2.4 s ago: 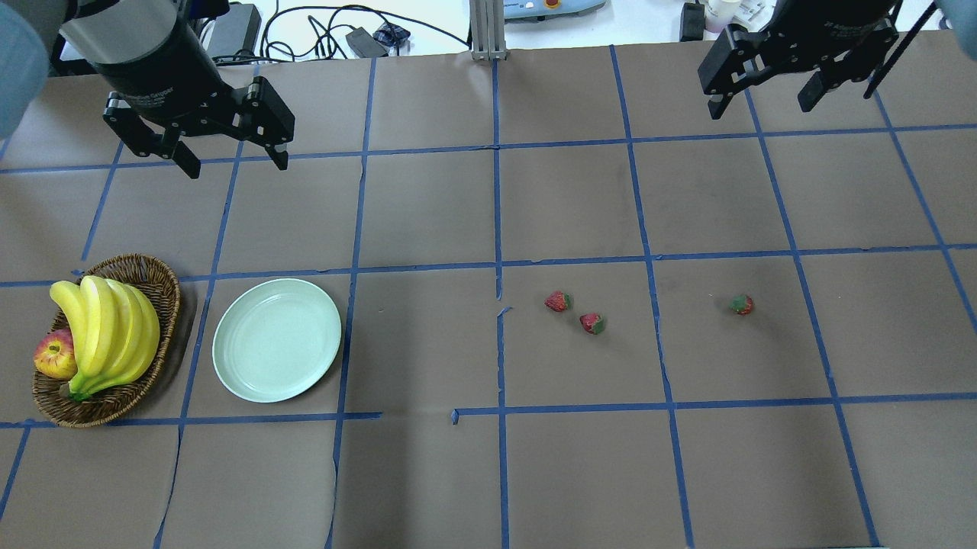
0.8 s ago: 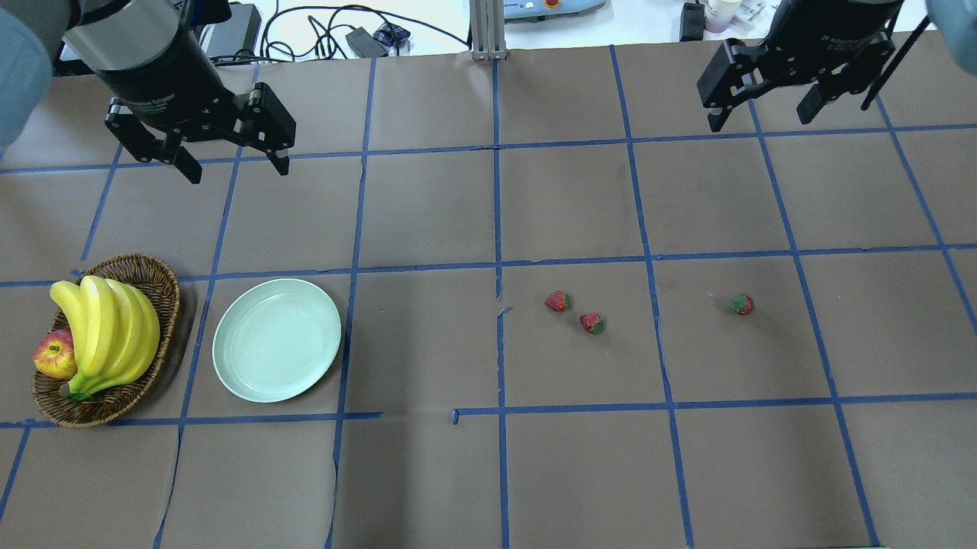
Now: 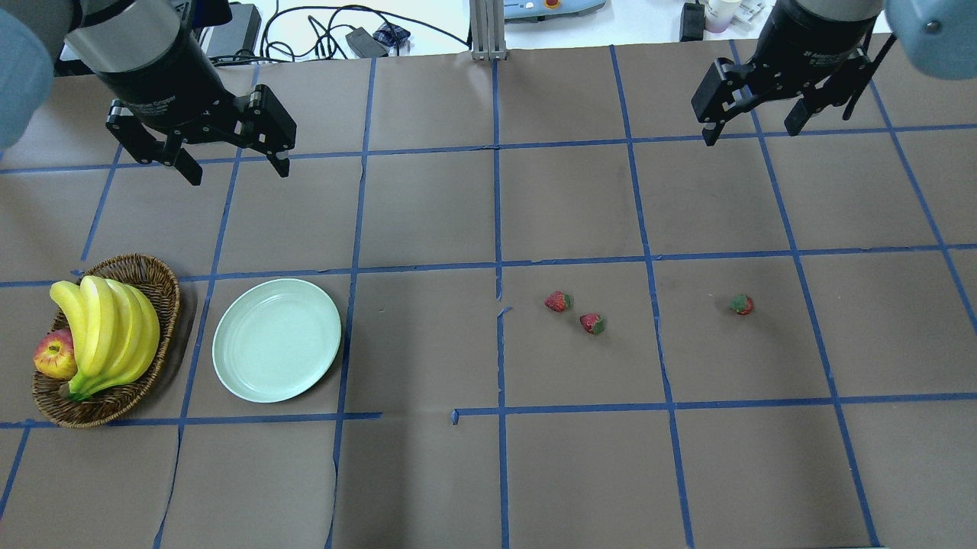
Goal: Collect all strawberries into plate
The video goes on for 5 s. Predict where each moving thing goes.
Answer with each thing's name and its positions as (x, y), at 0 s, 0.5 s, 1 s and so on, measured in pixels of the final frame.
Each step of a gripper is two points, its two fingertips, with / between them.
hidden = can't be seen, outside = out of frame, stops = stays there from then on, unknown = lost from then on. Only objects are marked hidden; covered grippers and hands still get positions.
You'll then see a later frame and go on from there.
red strawberry: (742, 305) (742, 305) (742, 305) (742, 305) (743, 306) (742, 292) (691, 286) (583, 306) (474, 325) (464, 329) (459, 332)
robot's left gripper: (203, 179)/(283, 171) (207, 183)/(287, 175) (221, 191)/(300, 185) stops
robot's right gripper: (711, 138)/(788, 129) (727, 175)/(792, 168) (712, 259)/(768, 249) (719, 301)/(773, 288) (719, 310)/(770, 297) (733, 303)/(754, 298) (687, 257)/(710, 256) (543, 277)/(565, 280) (461, 323)/(483, 327) (454, 317)/(497, 323) (529, 290)/(586, 291)

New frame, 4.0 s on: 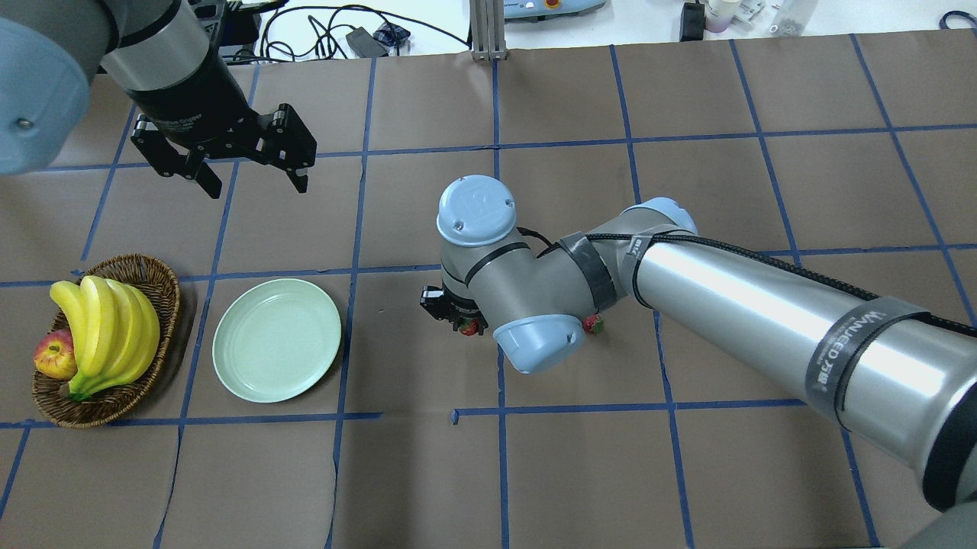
red strawberry: (592, 323) (592, 323) (592, 323) (592, 323) (592, 323) (592, 323) (592, 323) (585, 306) (513, 298) (485, 298) (467, 299)
robot's right gripper: (461, 324)/(482, 327) (455, 316)/(498, 322) (534, 290)/(590, 290) (584, 306)/(637, 293) (579, 332)/(630, 318) (576, 330)/(613, 322) (576, 325)/(609, 318) (578, 303)/(596, 300) (512, 292)/(531, 294) (462, 296)/(481, 299) (454, 280)/(504, 285)

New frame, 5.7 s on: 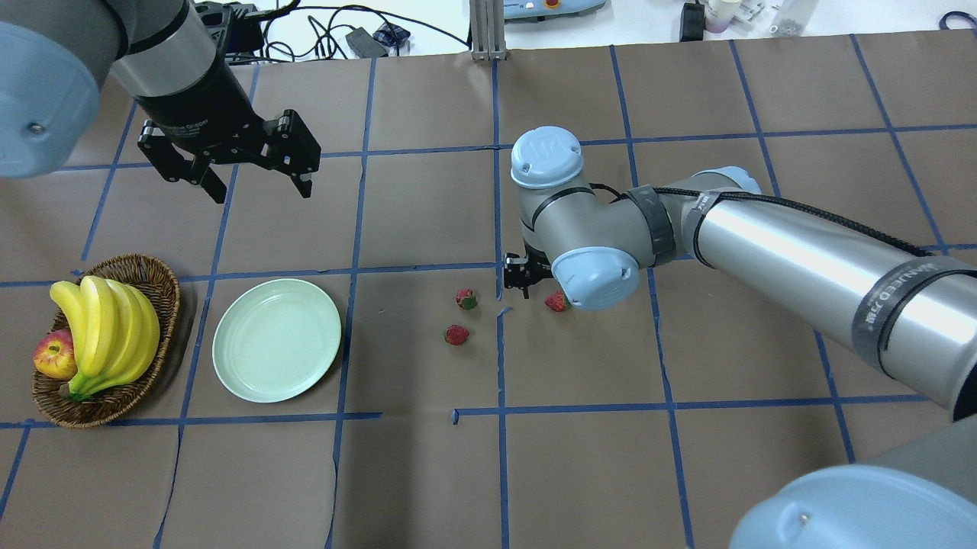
red strawberry: (559, 302) (559, 302) (559, 302) (542, 293) (509, 274) (465, 285) (418, 302) (409, 307) (403, 311) stops
robot's right gripper: (530, 291)/(584, 288) (538, 300)/(585, 298) (542, 301)/(582, 299) (548, 299)/(572, 299) (507, 272)/(530, 278) (430, 285)/(453, 294) (407, 285)/(441, 299) (420, 267)/(475, 284) (542, 232)/(609, 235) (630, 166)/(711, 165) (656, 152)/(739, 149)

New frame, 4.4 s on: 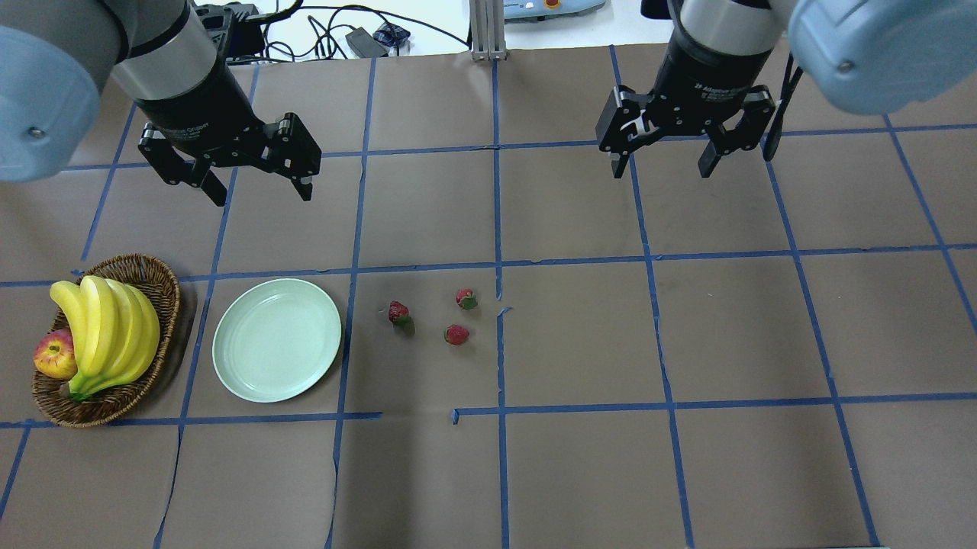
red strawberry: (398, 314) (398, 314) (398, 314) (398, 314) (398, 314) (398, 314) (389, 305) (367, 286) (304, 307) stops
robot's left gripper: (228, 200)/(306, 195) (228, 204)/(306, 199) (232, 207)/(310, 201) (326, 243)/(389, 234) (357, 298)/(410, 293) (377, 309)/(419, 305) (392, 314)/(412, 312) (373, 291)/(391, 289) (298, 304)/(317, 304) (261, 319)/(306, 320) (320, 276)/(377, 270)
robot's right gripper: (622, 171)/(702, 171) (657, 153)/(741, 149) stops

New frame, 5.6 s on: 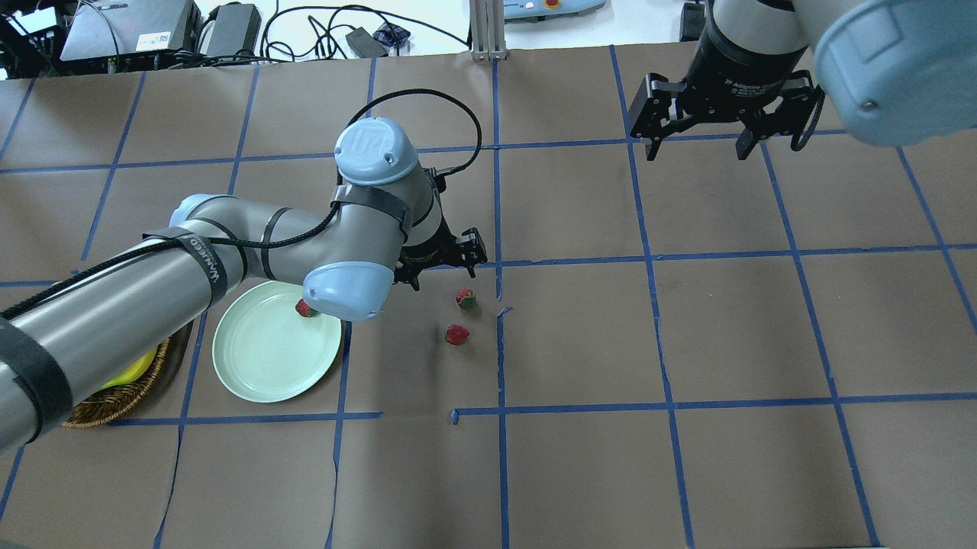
red strawberry: (456, 334) (456, 334) (456, 334) (456, 334) (456, 334) (456, 334) (456, 334) (456, 334) (456, 334) (456, 332) (406, 316)
red strawberry: (467, 299) (467, 299) (441, 296) (371, 289) (298, 315) (279, 361) (288, 374) (304, 364) (314, 358) stops
robot's left gripper: (417, 284)/(469, 272) (442, 299)/(481, 289) (455, 291)/(472, 287) (377, 278)/(396, 277) (291, 312)/(310, 314) (262, 343)/(286, 346) (294, 312)/(354, 310) (399, 325)/(452, 311) (434, 338)/(480, 323) (449, 345)/(474, 336) (421, 317)/(444, 311)

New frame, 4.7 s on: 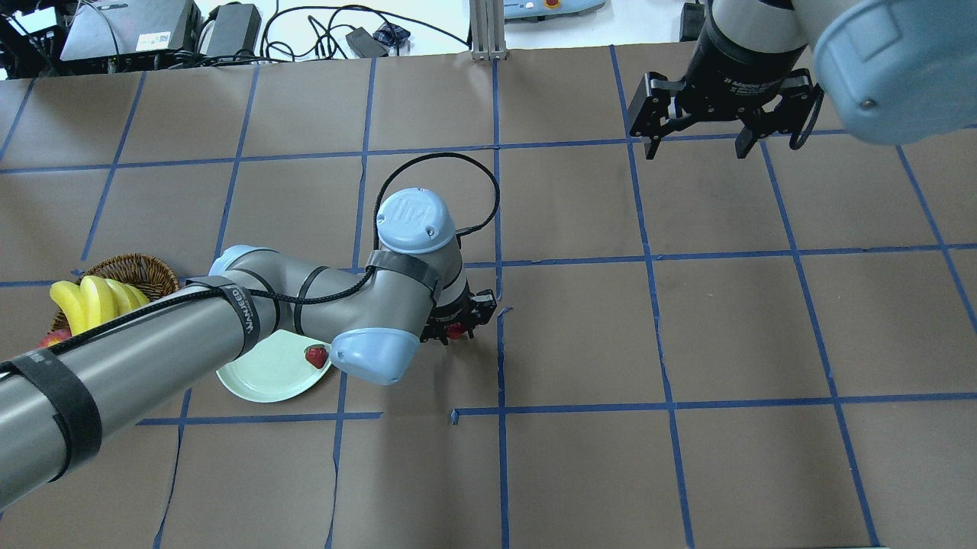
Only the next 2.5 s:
red strawberry: (456, 331) (366, 305) (304, 320) (300, 336) (323, 330) (321, 328)
robot's left gripper: (446, 339)/(468, 332) (376, 303)/(400, 299) (276, 332)/(301, 330) (240, 323)/(296, 320) (248, 241)/(318, 237) (257, 209)/(334, 207)

